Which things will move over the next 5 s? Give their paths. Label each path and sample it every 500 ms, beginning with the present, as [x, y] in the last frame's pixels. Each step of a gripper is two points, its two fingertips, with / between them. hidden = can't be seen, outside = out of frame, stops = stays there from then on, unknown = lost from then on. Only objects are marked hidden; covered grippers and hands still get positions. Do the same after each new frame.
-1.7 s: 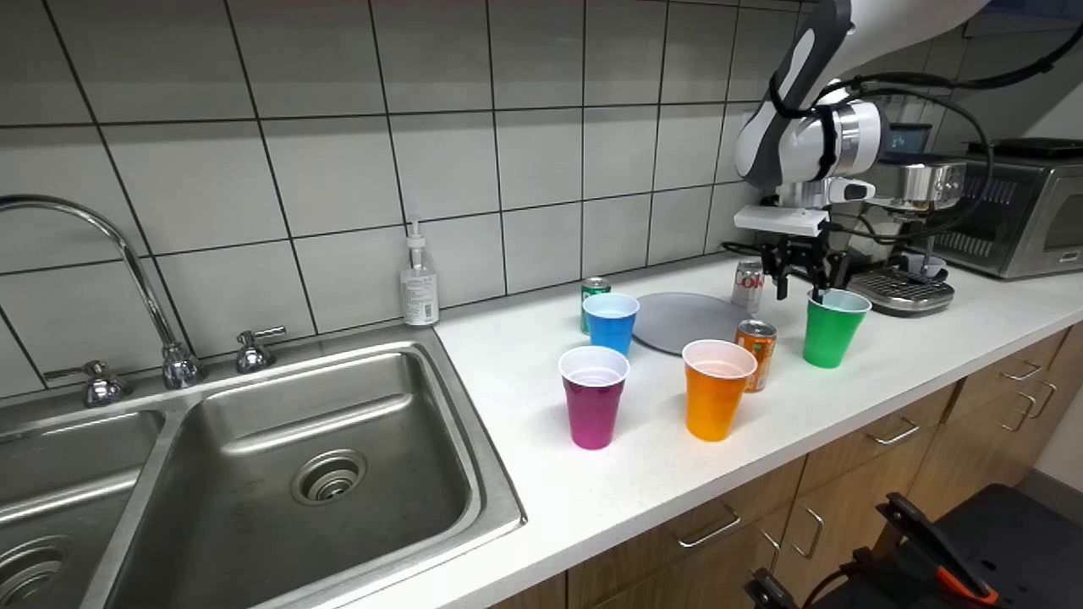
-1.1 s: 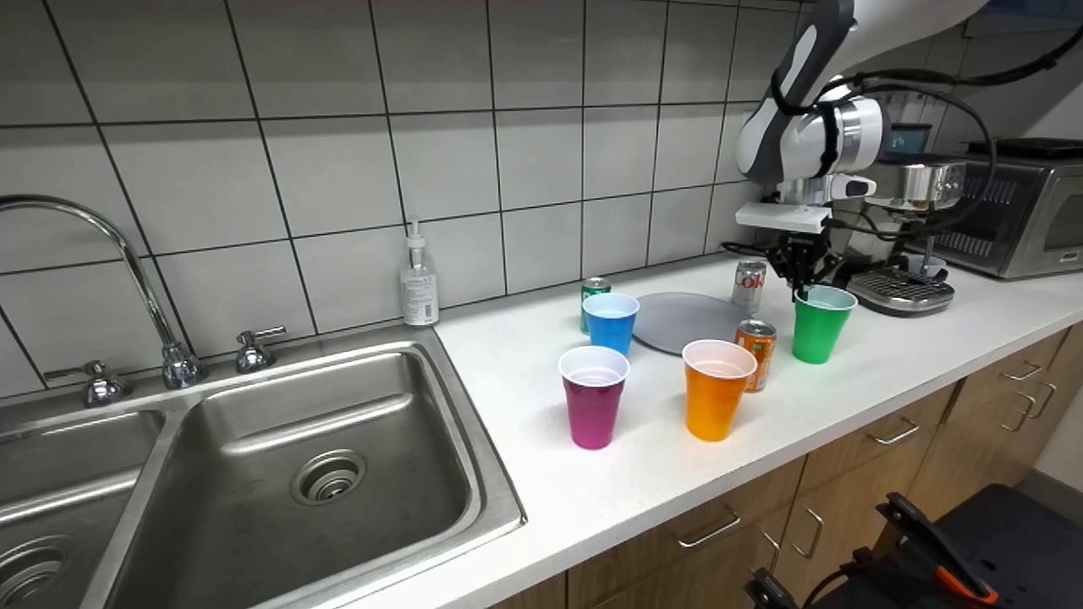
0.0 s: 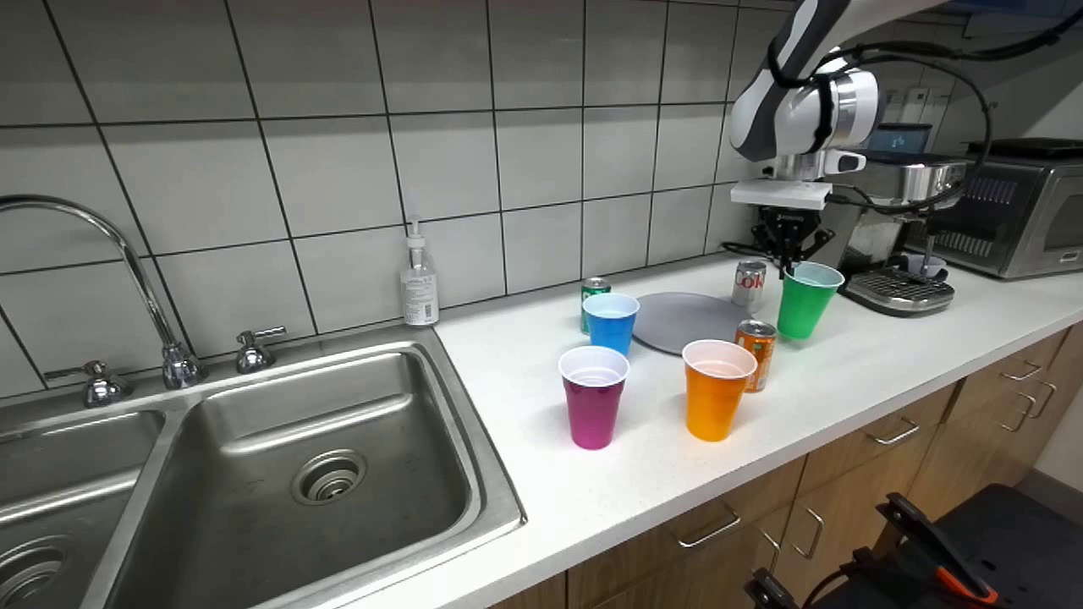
green plastic cup: [806, 301] [779, 290] [755, 283] [741, 282] [734, 281] [731, 284] stops
gripper: [789, 279]/[786, 279] [763, 267]/[761, 267] [739, 263]/[737, 263] [725, 263]/[723, 263] [716, 264]/[714, 264] [714, 267]/[711, 266] [719, 265]/[711, 265] [735, 258]/[701, 259] [745, 254]/[699, 254] stops

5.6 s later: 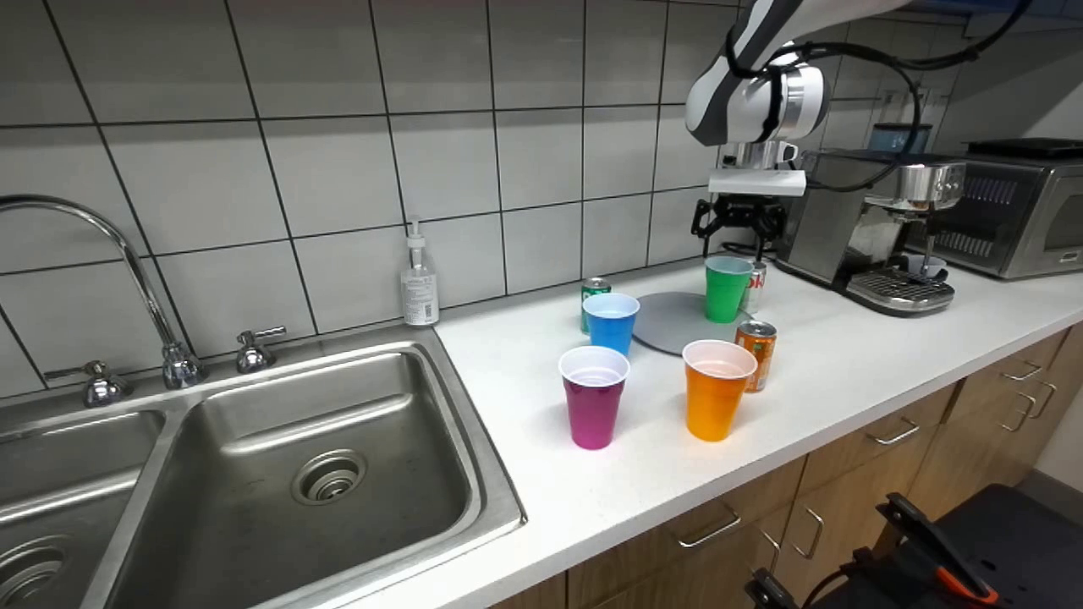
gripper: [757, 259]/[708, 257] [753, 266]/[702, 264] [737, 278]/[685, 276] [715, 281]/[663, 280] [695, 283]/[644, 284] [686, 290]/[637, 292] [686, 291]/[637, 294] [686, 291]/[637, 294] [686, 293]/[637, 296] [678, 294]/[630, 296] [665, 301]/[618, 305]

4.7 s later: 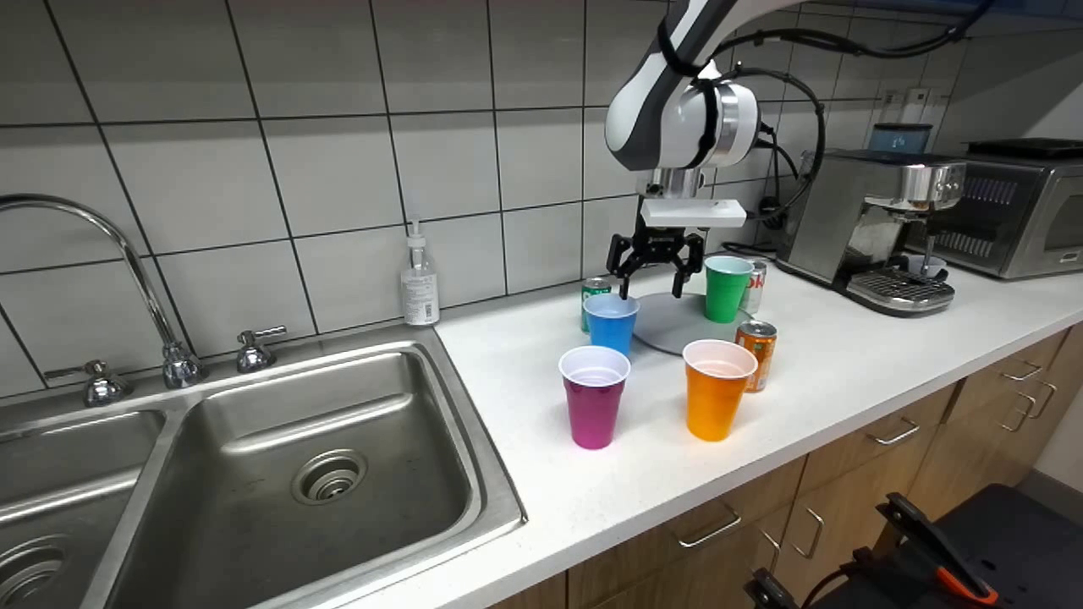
blue plastic cup: [611, 328] [611, 328] [610, 328] [609, 328] [609, 327] [614, 317] [621, 304] [625, 292] [640, 281] [645, 284] [651, 287]
gripper: [674, 295]/[626, 299] [661, 304]/[615, 309] [650, 313]/[617, 317] [635, 318]/[630, 318] [632, 317]/[630, 317] [639, 307]/[637, 307] [645, 292]/[643, 292] [648, 281]/[646, 281] [663, 267]/[661, 267] [675, 267]/[673, 267] [681, 275]/[679, 275]

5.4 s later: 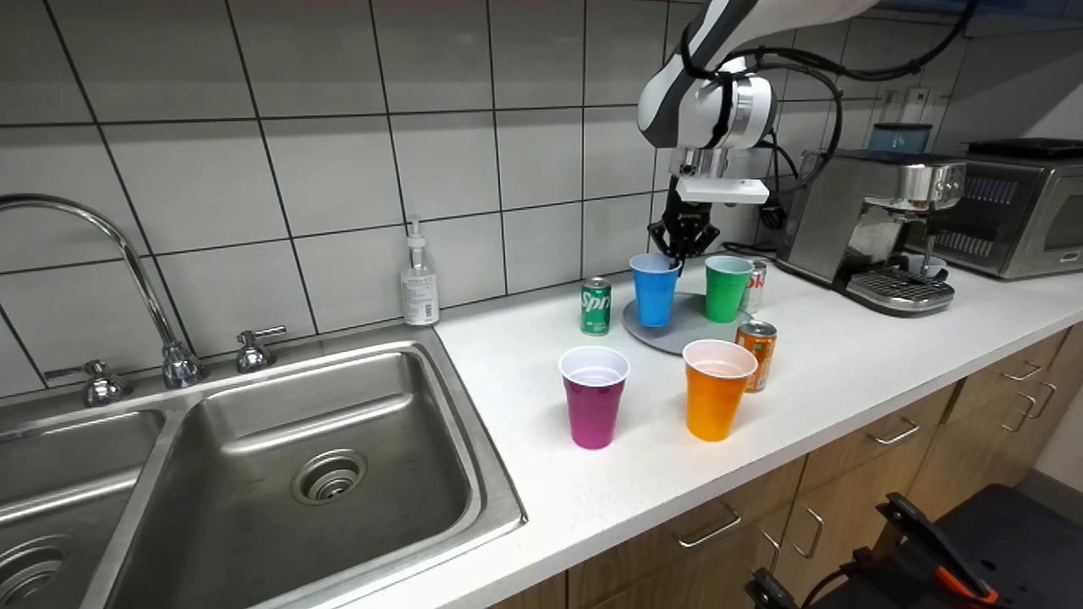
gripper: [676, 277]/[675, 277] [680, 268]/[678, 268] [679, 272]/[677, 272] [674, 272]/[672, 273] [674, 277]/[672, 277] [674, 271]/[672, 271] [674, 274]/[671, 274] [686, 269]/[662, 271] [691, 251]/[653, 256] stops

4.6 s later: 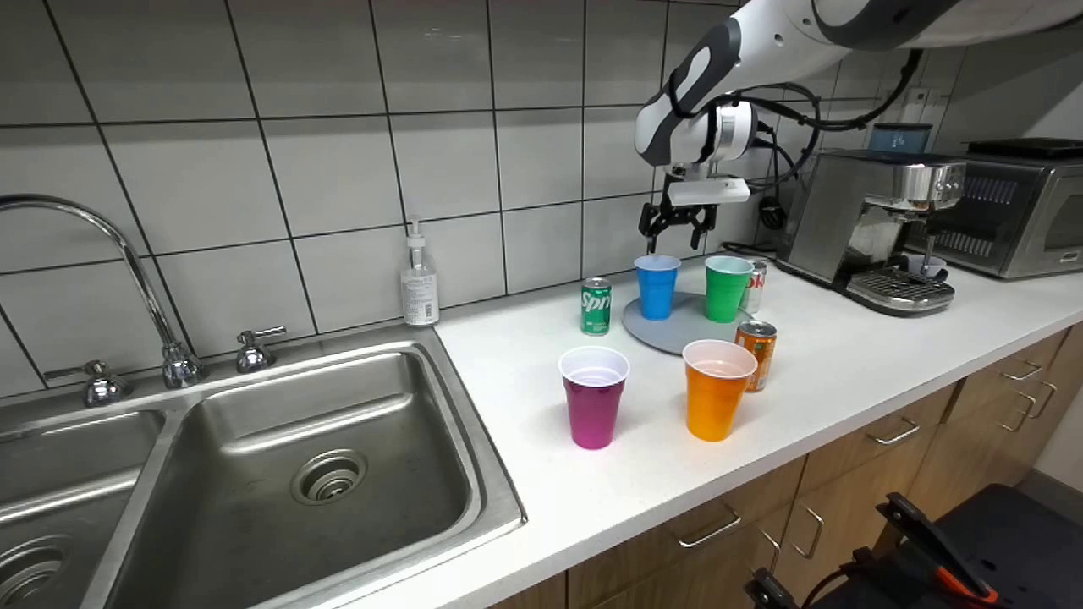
gripper: [692, 248]/[654, 253] [694, 248]/[655, 253] [695, 253]/[655, 259] [695, 259]/[653, 266] [680, 265]/[639, 274] [672, 273]/[633, 284] [671, 288]/[637, 301] [658, 300]/[629, 315] [640, 311]/[613, 328] [634, 325]/[607, 344] [634, 326]/[607, 345]

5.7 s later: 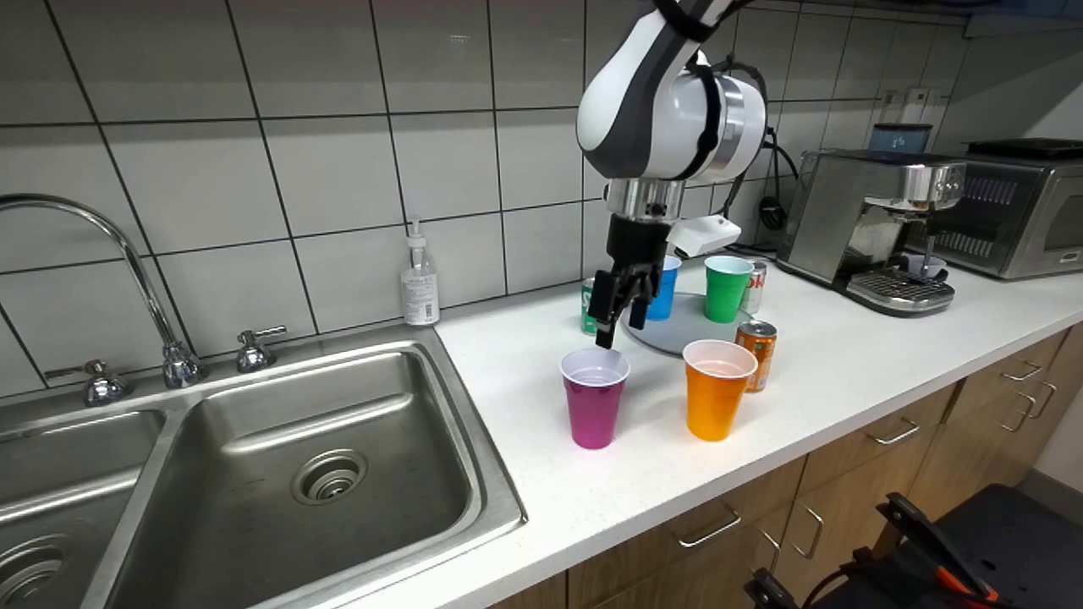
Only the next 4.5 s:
purple plastic cup: [592, 396] [592, 396] [592, 396] [594, 396] [595, 395] [592, 383] [602, 356] [619, 332] [635, 312] [648, 296]
gripper: [633, 327]/[607, 346] [631, 333]/[605, 353] [627, 344]/[602, 365] [617, 358]/[607, 369] [609, 365]/[608, 366] [605, 356]/[603, 357] [615, 329]/[614, 330] [642, 309]/[641, 310] [666, 288]/[664, 289] [672, 278]/[670, 278]

